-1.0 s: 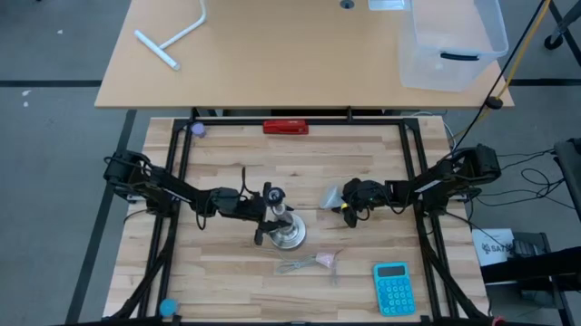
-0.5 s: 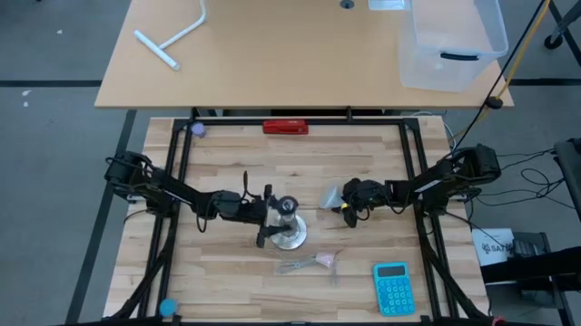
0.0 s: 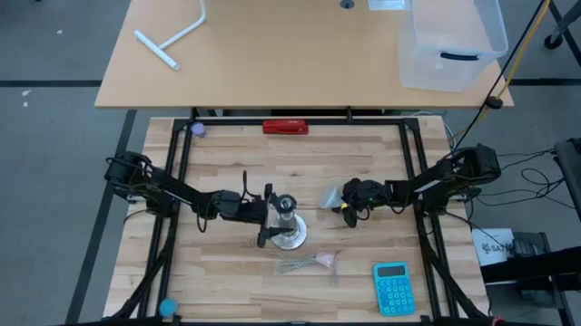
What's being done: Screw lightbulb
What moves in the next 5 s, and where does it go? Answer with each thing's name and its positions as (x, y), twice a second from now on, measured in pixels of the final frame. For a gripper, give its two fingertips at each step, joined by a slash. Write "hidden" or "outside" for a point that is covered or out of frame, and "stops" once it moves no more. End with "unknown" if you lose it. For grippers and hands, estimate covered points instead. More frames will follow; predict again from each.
white light bulb: (333, 198) (332, 202) (331, 207) (328, 212) (329, 222) (332, 234) (339, 240) (343, 244) (341, 243) (336, 238) (331, 230)
robot's left gripper: (296, 206)/(294, 227) (292, 206)/(288, 229) (256, 182)/(260, 205) (239, 184)/(242, 197) (239, 193)/(239, 194) (234, 191)/(234, 191) (228, 190)/(228, 190) (228, 196)/(228, 196) (230, 202)/(230, 202) (231, 189)/(231, 189) (234, 194)/(234, 194)
robot's right gripper: (331, 211)/(333, 204) (331, 215)/(333, 207) (329, 217)/(331, 204) (327, 212)/(327, 198) (338, 194)/(338, 187) (369, 178)/(369, 178) (369, 182)/(369, 182) (365, 185)/(365, 185) (365, 191)/(365, 191) (365, 193)/(365, 193) (366, 203)/(366, 203)

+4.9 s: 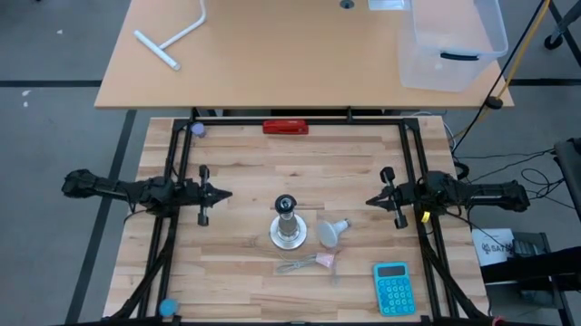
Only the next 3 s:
white light bulb: (331, 232) (328, 222) (328, 217) (328, 216) (328, 220) (329, 227) (332, 235)

